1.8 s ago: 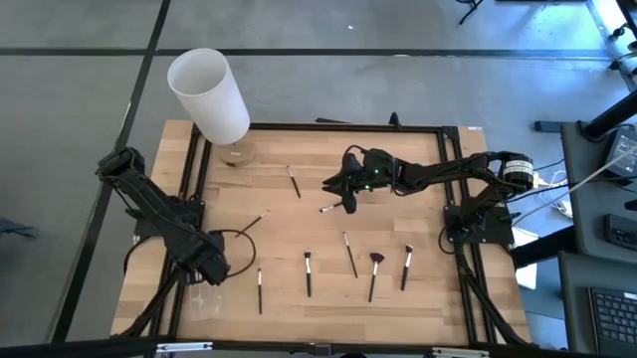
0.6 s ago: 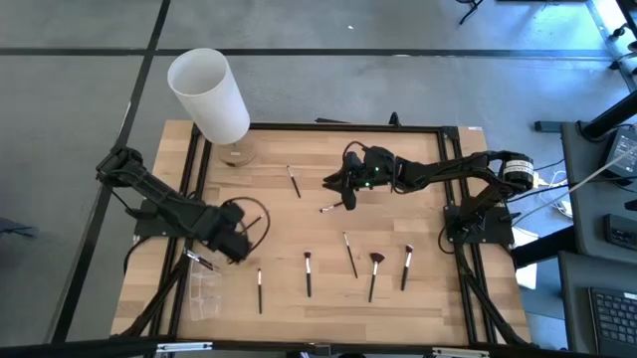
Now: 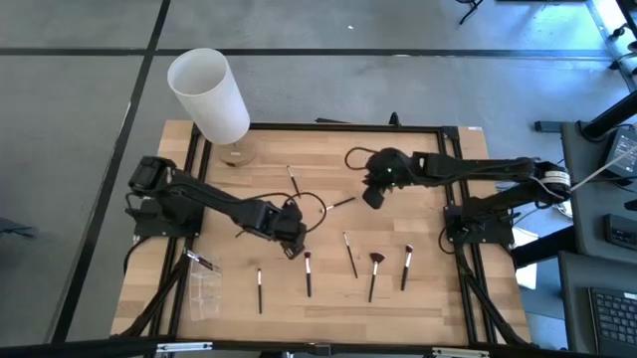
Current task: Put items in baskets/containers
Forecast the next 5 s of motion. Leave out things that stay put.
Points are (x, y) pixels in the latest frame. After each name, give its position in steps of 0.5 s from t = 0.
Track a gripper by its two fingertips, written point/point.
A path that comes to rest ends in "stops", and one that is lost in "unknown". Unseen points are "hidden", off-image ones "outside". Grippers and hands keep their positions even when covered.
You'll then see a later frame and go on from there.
robot's left gripper: (287, 228)/(294, 237) (292, 216)/(301, 225) (295, 213)/(304, 222) (292, 211)/(300, 221) (291, 204)/(300, 213) (283, 203)/(292, 213) (310, 199)/(315, 211) (292, 201)/(298, 211) (322, 188)/(328, 199) (328, 190)/(333, 205) (329, 184)/(335, 199)
robot's right gripper: (362, 182)/(364, 178) (344, 204)/(344, 199) (337, 209)/(336, 203) (339, 209)/(339, 208) (340, 205)/(340, 204) (332, 194)/(332, 192) (333, 195)/(333, 194) (343, 196)/(343, 194) stops

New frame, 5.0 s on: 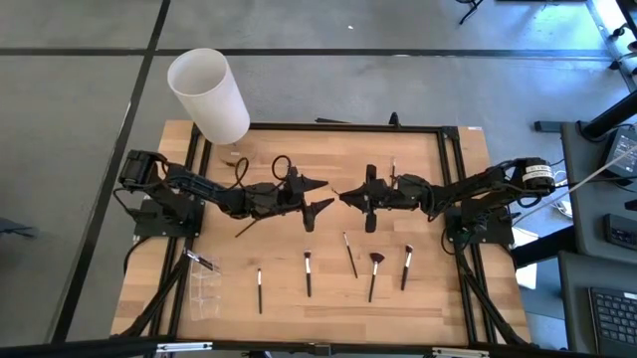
slim makeup brush with black handle: (341, 197) (341, 197) (341, 197) (309, 218) (276, 238) (236, 257) (211, 256) (197, 248) hidden hidden hidden
robot's left gripper: (329, 184)/(335, 199) (338, 189)/(343, 204) (339, 189)/(340, 194) (336, 187)/(337, 189) (288, 213)/(289, 214) (231, 244)/(232, 244) (211, 240)/(213, 240) (205, 222)/(206, 223) (208, 233)/(210, 233) (204, 240)/(207, 241) (196, 245)/(205, 248)
robot's right gripper: (339, 198)/(339, 195) (339, 197)/(339, 195) (339, 198)/(339, 195) (339, 197)/(340, 194) (342, 190)/(344, 183) stops

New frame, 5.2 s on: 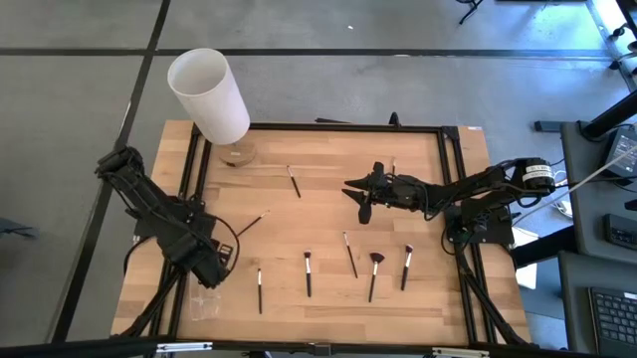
small makeup brush with silver ferrule: (294, 182) (294, 182) (294, 182) (294, 182) (292, 182) (292, 185) (297, 194) (302, 202) (308, 208) stops
robot's left gripper: (199, 242)/(209, 246) (257, 214)/(264, 219) (288, 198)/(294, 201) (290, 171)/(298, 171) (287, 170)/(293, 170) (282, 173)/(283, 173) (271, 182)/(272, 182) (296, 195)/(298, 195) (311, 199)/(313, 199) stops
robot's right gripper: (342, 190)/(344, 183) (339, 200)/(340, 193) (374, 188)/(378, 181) (376, 188)/(380, 182) (376, 188)/(380, 182) (376, 189)/(380, 182) (366, 187)/(370, 181) (327, 222)/(325, 215) (310, 222)/(309, 215) (309, 215)/(310, 203) (309, 218)/(309, 215)

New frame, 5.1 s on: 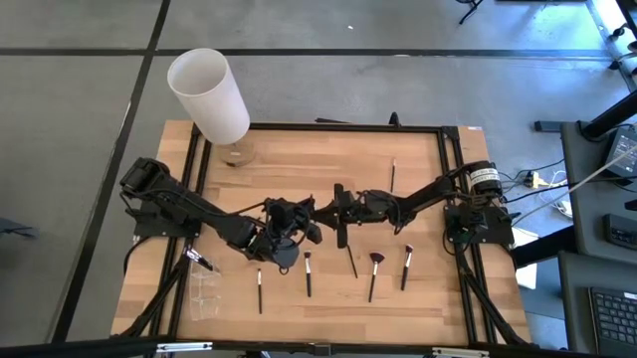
small makeup brush with silver ferrule: (312, 211) (314, 221) (316, 225) (315, 227) (314, 228) (309, 229) (299, 231) (291, 242) (266, 251) (229, 256) (226, 255)
robot's left gripper: (312, 198)/(314, 199) (305, 216)/(308, 224) (302, 227)/(300, 242) (314, 217)/(309, 224) (314, 220)/(311, 223) (309, 221)/(307, 222) (292, 225)/(291, 226) (269, 238)/(269, 240) (244, 230)/(245, 231) (229, 249)/(230, 250) (233, 245)/(235, 246)
robot's right gripper: (310, 218)/(310, 216) (318, 231)/(318, 229) (320, 235)/(320, 233) (317, 236)/(317, 234) (316, 236)/(316, 234) (316, 235)/(316, 233) (312, 235)/(312, 225) (325, 230)/(324, 219) (301, 244)/(301, 233) (288, 249)/(287, 243) (290, 243)/(290, 242)

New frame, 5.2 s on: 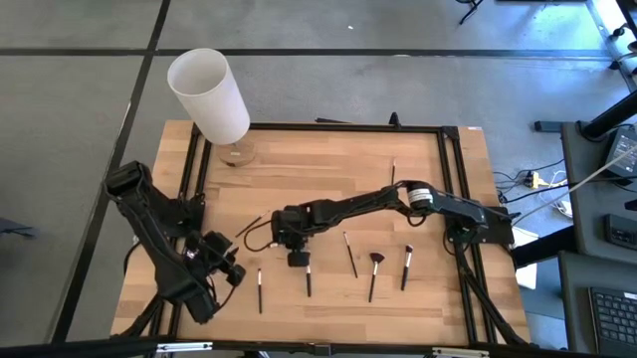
small makeup brush with silver ferrule: (225, 255) (223, 240) (221, 226) (219, 215) (218, 215) (222, 209) (256, 201) (289, 191) (286, 202) stops
robot's left gripper: (233, 244)/(238, 248) (218, 238)/(226, 246) (239, 205)/(244, 213) (242, 196)/(247, 202) (236, 205)/(241, 210) (239, 211)/(243, 217) (246, 212)/(249, 219) (251, 196)/(258, 204) (271, 203)/(280, 214) (276, 198)/(285, 207) (283, 199)/(287, 204)
robot's right gripper: (287, 239)/(287, 238) (255, 243)/(254, 242) (233, 241)/(233, 239) (214, 237)/(214, 235) (216, 231)/(216, 229) (220, 206)/(221, 204) (254, 200)/(254, 199) (291, 187)/(291, 185) (285, 202)/(285, 200) (284, 208)/(284, 206) (284, 209)/(284, 207)

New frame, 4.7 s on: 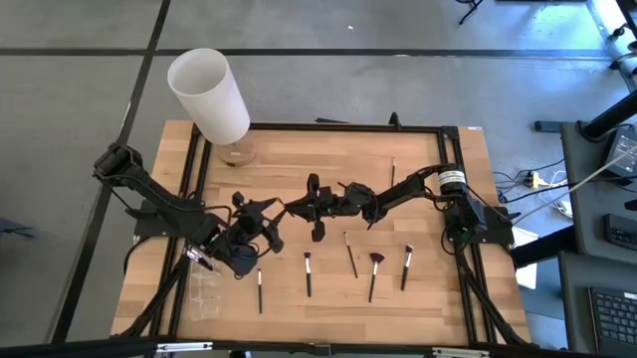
small makeup brush with silver ferrule: (286, 207) (286, 207) (272, 207) hidden hidden hidden hidden hidden (205, 261) stops
robot's left gripper: (279, 199)/(287, 208) (285, 200)/(286, 201) (272, 199)/(272, 200) (213, 223)/(214, 224) (209, 231)/(210, 231) (208, 238)/(210, 239) (198, 241)/(206, 245) (218, 233)/(225, 238) (228, 233)/(231, 237) (219, 236)/(221, 239) (213, 245)/(215, 247)

